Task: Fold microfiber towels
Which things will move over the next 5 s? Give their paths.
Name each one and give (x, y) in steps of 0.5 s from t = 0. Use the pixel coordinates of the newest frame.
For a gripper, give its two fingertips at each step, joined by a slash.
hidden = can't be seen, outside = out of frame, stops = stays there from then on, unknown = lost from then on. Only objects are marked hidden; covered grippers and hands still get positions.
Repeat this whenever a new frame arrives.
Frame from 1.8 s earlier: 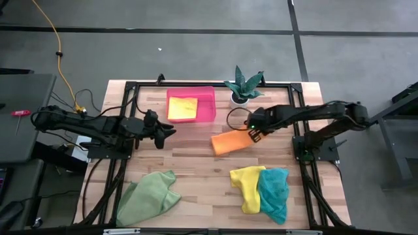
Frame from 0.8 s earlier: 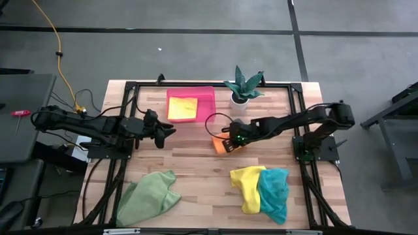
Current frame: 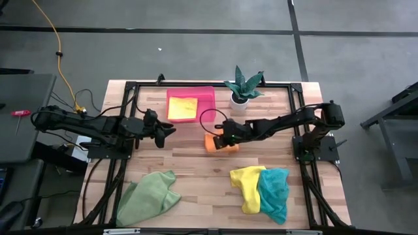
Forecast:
orange towel: (221, 142) (221, 142) (221, 142) (221, 142) (221, 142) (218, 143) (214, 143) (209, 147) (204, 147) (204, 152) (203, 148)
robot's left gripper: (174, 126)/(176, 129) (173, 125)/(176, 129) (179, 126)/(181, 129) (194, 145)/(195, 148) (196, 141)/(198, 144) (196, 139)/(198, 143) (198, 135)/(200, 140) (199, 119)/(200, 126) (201, 126)/(200, 136) (208, 136)/(207, 143) (207, 139)/(205, 146)
robot's right gripper: (216, 143)/(218, 142) (209, 138)/(214, 136) (238, 137)/(243, 132) (236, 141)/(241, 139) (235, 140)/(240, 140) (227, 145)/(232, 146) (225, 142)/(225, 142) (216, 145)/(216, 145) (213, 144)/(213, 144) (212, 147)/(212, 147) (211, 140)/(211, 140)

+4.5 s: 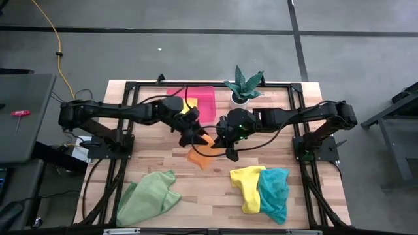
orange towel: (204, 152) (203, 147) (201, 143) (201, 145) (216, 176) (229, 195) (217, 185) (215, 178) (207, 150) (215, 131) (228, 123)
robot's left gripper: (209, 136)/(208, 143) (207, 139)/(206, 145) (213, 136)/(211, 144) (209, 124)/(206, 134) (207, 122)/(205, 131) (219, 144)/(211, 149) (230, 161)/(220, 164) (222, 153)/(210, 153) (223, 119)/(213, 120) (226, 105)/(222, 108) (218, 91)/(217, 98)
robot's right gripper: (212, 147)/(212, 147) (212, 139)/(212, 139) (210, 139)/(210, 139) (211, 143)/(211, 143) (225, 170)/(225, 170) (242, 190)/(242, 190) (229, 175)/(229, 175) (224, 168)/(224, 168) (217, 140)/(217, 140) (218, 128)/(218, 128) (239, 129)/(239, 129)

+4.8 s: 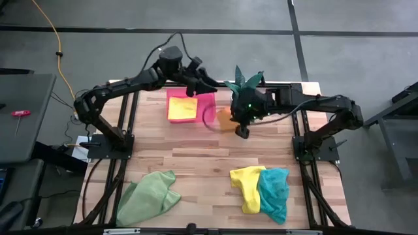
orange towel: (228, 120) (228, 128) (228, 137) (226, 141) (223, 140) (222, 139) (218, 131) (213, 117) (208, 104) (206, 97) (205, 92)
robot's left gripper: (220, 87)/(218, 92) (219, 100)/(218, 109) (226, 115)/(224, 127) (226, 127)/(225, 140) (223, 130)/(222, 143) (219, 130)/(219, 141) (219, 132)/(219, 133) (213, 124)/(213, 124) (205, 103)/(205, 104) (200, 90)/(200, 90) (200, 88)/(200, 88)
robot's right gripper: (232, 120)/(232, 120) (254, 141)/(254, 141) (242, 141)/(242, 141) (232, 136)/(232, 136) (229, 135)/(229, 135) (228, 135)/(228, 135) (227, 135)/(227, 135) (236, 130)/(238, 121) (253, 124)/(256, 116) (252, 122)/(256, 115) (252, 119)/(257, 113)

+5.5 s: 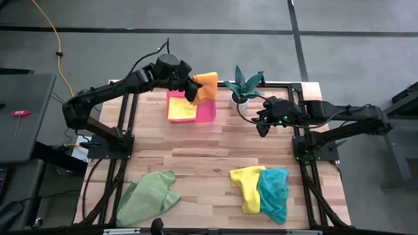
orange towel: (204, 87) (204, 89) (204, 90) (207, 97) (204, 101) stops
robot's left gripper: (202, 86)/(202, 86) (203, 94)/(204, 94) (203, 90)/(203, 90) (204, 95)/(204, 95) (201, 99)/(201, 99) (201, 100)/(201, 100) (201, 102)/(201, 102) (200, 94)/(204, 96) (197, 83)/(201, 87) (206, 102)/(206, 102) (183, 114)/(183, 114)
robot's right gripper: (252, 119)/(257, 113) (252, 118)/(257, 112) (253, 117)/(258, 111) (253, 116)/(258, 111) (253, 116)/(258, 111) (253, 115)/(259, 110) (253, 115)/(259, 110) (253, 115)/(259, 110) (253, 115)/(259, 110) (253, 115)/(258, 110) (246, 112)/(251, 106)

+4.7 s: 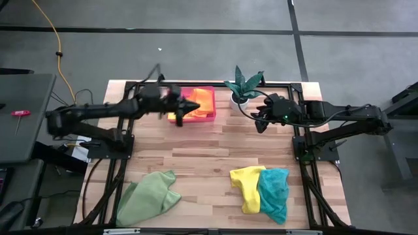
light green towel: (147, 198) (147, 198) (147, 198) (147, 198) (147, 198) (147, 198) (147, 198) (149, 195) (167, 177) (187, 148) (193, 142)
robot's left gripper: (200, 106)/(200, 106) (179, 114)/(179, 114) (180, 111)/(180, 114) (183, 114)/(183, 123) (191, 154)/(187, 165) (183, 170)/(178, 180) (172, 167)/(168, 175) (172, 170)/(171, 172) (189, 137)/(189, 137) (192, 115)/(192, 115) (181, 161)/(181, 161)
robot's right gripper: (251, 114)/(256, 109) (245, 112)/(249, 105) (244, 113)/(248, 106) (244, 114)/(248, 108) (244, 115)/(248, 109) (245, 116)/(248, 109) (243, 117)/(247, 110) (240, 119)/(244, 112) (240, 119)/(244, 112) (238, 124)/(242, 118) (225, 139)/(228, 132)

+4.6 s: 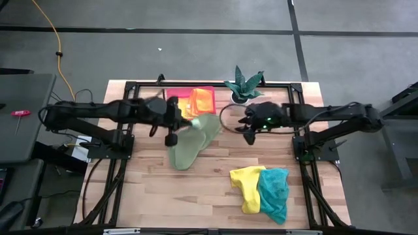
light green towel: (193, 140) (193, 143) (194, 145) (194, 148) (194, 148) (194, 148) (200, 141) (208, 125) (204, 108) (206, 120) (209, 138)
robot's left gripper: (192, 125)/(192, 125) (175, 170)/(175, 170) (176, 169)/(176, 169) (177, 169)/(177, 169) (177, 168)/(177, 168) (176, 168)/(176, 168) (173, 136)/(173, 136) (164, 98)/(164, 98) (158, 82)/(158, 82) (156, 86)/(156, 86) (165, 144)/(165, 144)
robot's right gripper: (235, 129)/(238, 123) (224, 141)/(226, 134) (224, 148)/(224, 141) (225, 143)/(224, 135) (224, 143)/(223, 136) (223, 141)/(223, 141) (232, 126)/(232, 126) (247, 107)/(247, 107) (251, 90)/(251, 90) (250, 99)/(250, 99) (248, 135)/(248, 135)

